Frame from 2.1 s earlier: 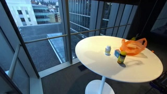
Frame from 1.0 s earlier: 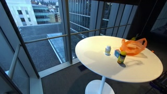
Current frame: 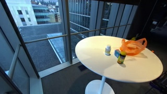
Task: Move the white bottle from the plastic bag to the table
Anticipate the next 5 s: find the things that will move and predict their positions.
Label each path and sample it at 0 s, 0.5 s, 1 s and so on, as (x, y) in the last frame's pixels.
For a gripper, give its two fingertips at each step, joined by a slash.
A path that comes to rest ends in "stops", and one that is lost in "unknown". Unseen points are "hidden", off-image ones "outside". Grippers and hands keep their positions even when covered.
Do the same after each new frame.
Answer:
gripper: (159, 27)/(152, 29) (150, 26)/(142, 27) (143, 27)/(135, 27) (141, 31)/(133, 31) (139, 33)/(132, 34) (139, 34)/(132, 34) (143, 32)/(135, 32) (148, 33)/(139, 33) (150, 37)/(142, 37) (151, 40)/(142, 40) (150, 41)/(146, 41)

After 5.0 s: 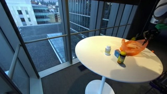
orange plastic bag: (134, 48) (133, 48) (133, 48) (133, 48) (133, 48) (133, 48) (133, 48) (136, 48) (141, 48) (145, 48) (146, 47)
gripper: (150, 41)/(146, 41) (152, 41)/(152, 41) (155, 40)/(150, 40) (156, 36)/(147, 36) (149, 40)/(140, 40) (144, 43)/(140, 43) (143, 43)/(143, 43) (152, 45)/(151, 45) (158, 44)/(158, 44) (161, 42)/(161, 42) (163, 41)/(159, 41)

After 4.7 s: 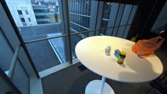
gripper: (162, 41)/(161, 41) (164, 40)/(157, 40) (161, 34)/(152, 34) (154, 35)/(145, 35) (152, 40)/(144, 40) (152, 42)/(143, 42) (152, 42)/(144, 43) (151, 43)/(142, 43) (150, 45)/(141, 44) (151, 47)/(141, 45) (151, 49)/(141, 47)

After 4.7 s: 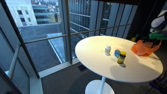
orange plastic bag: (145, 48) (145, 48) (145, 49) (145, 49) (145, 49) (145, 49) (145, 49) (145, 48) (144, 48) (144, 48) (140, 48)
gripper: (151, 48)/(141, 46) (150, 50)/(140, 47) (149, 51)/(139, 49) (147, 52)/(138, 49) (146, 52)/(137, 49) (147, 52)/(138, 50) (148, 52)/(138, 50) (149, 53)/(139, 51) (148, 54)/(139, 51) (147, 54)/(138, 51) (144, 53)/(139, 51)

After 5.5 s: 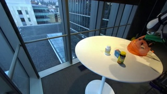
white rectangular bottle: (142, 48) (142, 44) (142, 40) (143, 36) (142, 40) (141, 45) (141, 48) (140, 49) (134, 53) (131, 56) (130, 58)
gripper: (144, 50)/(139, 48) (144, 44)/(140, 43) (145, 39)/(140, 38) (145, 35)/(140, 34) (144, 38)/(139, 36) (143, 45)/(138, 44) (143, 47)/(138, 46) (141, 49)/(136, 48) (134, 53)/(130, 52) (132, 55)/(127, 55) (131, 57)/(126, 56)

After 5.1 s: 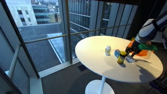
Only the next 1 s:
gripper: (131, 56)/(126, 56) (136, 53)/(128, 52) (144, 50)/(136, 50)

